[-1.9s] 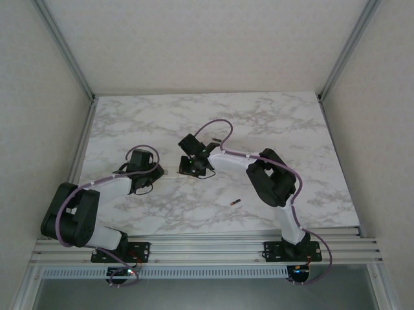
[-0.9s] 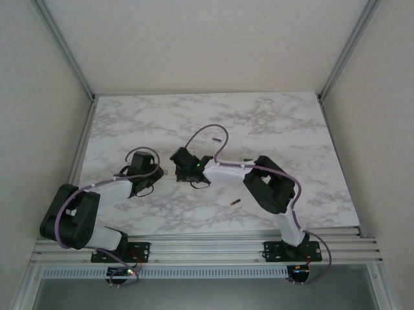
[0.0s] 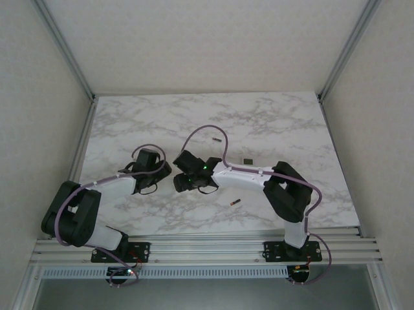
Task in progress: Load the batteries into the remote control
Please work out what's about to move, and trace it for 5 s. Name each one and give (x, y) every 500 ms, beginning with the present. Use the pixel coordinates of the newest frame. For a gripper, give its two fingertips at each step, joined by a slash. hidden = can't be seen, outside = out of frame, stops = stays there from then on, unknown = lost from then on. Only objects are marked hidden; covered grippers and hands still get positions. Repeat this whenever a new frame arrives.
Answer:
white remote control: (170, 172) (171, 172) (171, 172) (169, 175) (161, 177) (156, 173) (151, 167) (147, 162) hidden hidden hidden
white remote control: (248, 172) hidden hidden (248, 172) (248, 172) (248, 172) (248, 172) (248, 172) (246, 172) (226, 164) (211, 160)
robot's left gripper: (155, 176)/(166, 169) (137, 175)/(152, 162) (138, 182)/(152, 168) (146, 185)/(156, 170) (156, 176)/(158, 174) (145, 153)/(149, 151) (141, 161)/(143, 162) (152, 144)/(170, 146) (154, 143)/(175, 136) (173, 150)/(188, 140) (201, 150)/(210, 144)
robot's right gripper: (180, 184)/(191, 181) (177, 180)/(187, 161) (180, 180)/(183, 167) (179, 186)/(184, 179) (161, 189)/(168, 183) (179, 158)/(194, 154) (196, 168)/(213, 164) (231, 158)/(251, 160) (238, 169)/(253, 169) (226, 164)/(236, 165) (200, 164)/(208, 160)

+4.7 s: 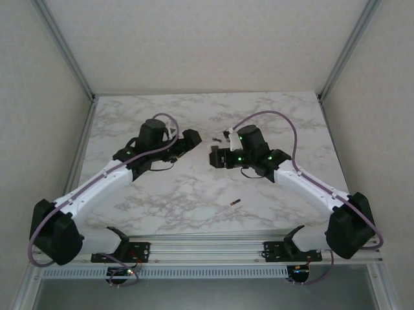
white remote control: (216, 160) (208, 161) (200, 162) (192, 163) (184, 161) (181, 162) (177, 162) (174, 163) (182, 170) (189, 177) (195, 183)
robot's left gripper: (187, 149)/(200, 139) (203, 150)/(207, 148) (189, 155)/(191, 152) (179, 155)/(180, 152) (171, 156)/(172, 153) (160, 158)/(161, 155) (164, 163)/(165, 160) (156, 163)/(162, 144) (145, 140)/(166, 135) (151, 156)/(171, 150) (163, 167)/(183, 163)
robot's right gripper: (210, 158)/(219, 157) (198, 164)/(206, 160) (203, 166)/(216, 151) (199, 179)/(204, 164) (192, 167)/(193, 163) (203, 177)/(205, 172) (184, 176)/(188, 166) (186, 170)/(187, 168) (196, 179)/(197, 178) (202, 179)/(208, 176) (229, 166)/(240, 169)

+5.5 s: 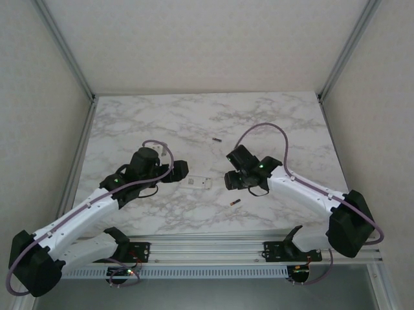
black and copper battery: (235, 202) (235, 202) (235, 202) (235, 202) (235, 202) hidden hidden hidden hidden (210, 188) (211, 188)
robot's left gripper: (164, 166)/(185, 165) (162, 163)/(183, 163) (162, 164)/(183, 163) (162, 167)/(182, 166) (162, 167)/(183, 166) (163, 168)/(183, 166) (157, 170)/(176, 163) (157, 173)/(176, 166) (157, 173)/(176, 166) (157, 173)/(176, 166) (160, 176)/(178, 168)
robot's right gripper: (231, 182)/(242, 180) (230, 191)/(238, 183) (228, 187)/(239, 192) (228, 197)/(235, 201) (232, 200)/(238, 205) (238, 205)/(239, 205) (196, 178)/(196, 178) (204, 185)/(204, 185) (204, 184)/(207, 185) stops

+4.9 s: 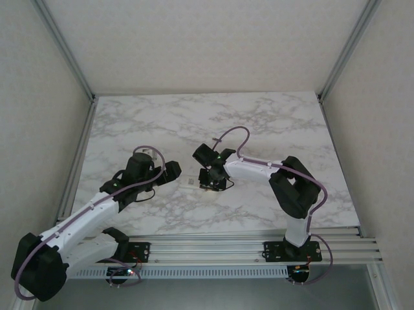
robot's left gripper: (159, 174)/(177, 167) (161, 176)/(179, 169) (165, 181)/(180, 176) (169, 185)/(181, 180) (169, 184)/(181, 179) (171, 186)/(181, 182) stops
robot's right gripper: (205, 187)/(209, 188) (206, 185)/(210, 186) (207, 187)/(209, 187) (202, 185)/(206, 186) (204, 184)/(209, 185) (205, 184)/(207, 184) (205, 184)/(207, 184) (205, 182)/(207, 182) (199, 173)/(203, 173) (204, 176)/(209, 176) (204, 181)/(207, 181)

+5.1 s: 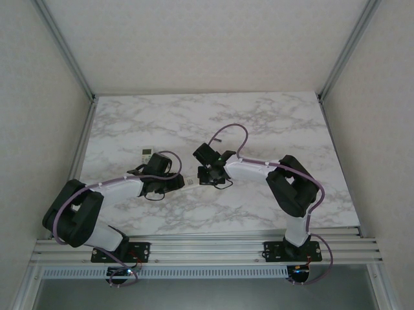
robot's right gripper: (204, 181)/(207, 181) (202, 180)/(206, 179) (203, 178)/(206, 178) (205, 182)/(208, 182) (206, 178)/(209, 178) (205, 180)/(208, 180) (205, 180)/(207, 180) (204, 179)/(206, 179) (204, 177)/(204, 177) (201, 172)/(201, 172) (199, 171)/(203, 170)

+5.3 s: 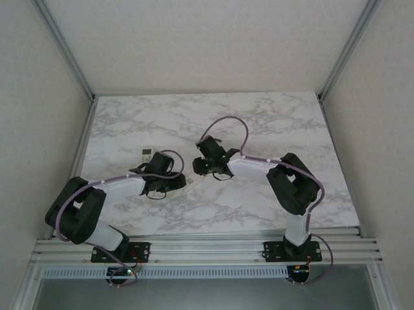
robot's left gripper: (174, 185)/(183, 182) (174, 185)/(183, 182) (174, 185)/(183, 182) (169, 177)/(186, 173) (185, 165)/(203, 179) (189, 180)/(195, 190) (182, 181)/(185, 191) (184, 180)/(185, 192) (181, 155)/(191, 178) (156, 153)/(178, 156) (156, 160)/(177, 160)
robot's right gripper: (197, 167)/(202, 166) (201, 162)/(201, 162) (201, 168)/(201, 168) (211, 157)/(221, 155) (227, 172)/(239, 172) (234, 165)/(246, 166) (233, 168)/(246, 168) (233, 161)/(246, 163) (230, 177)/(234, 164) (228, 190)/(224, 180) (226, 186)/(225, 183)

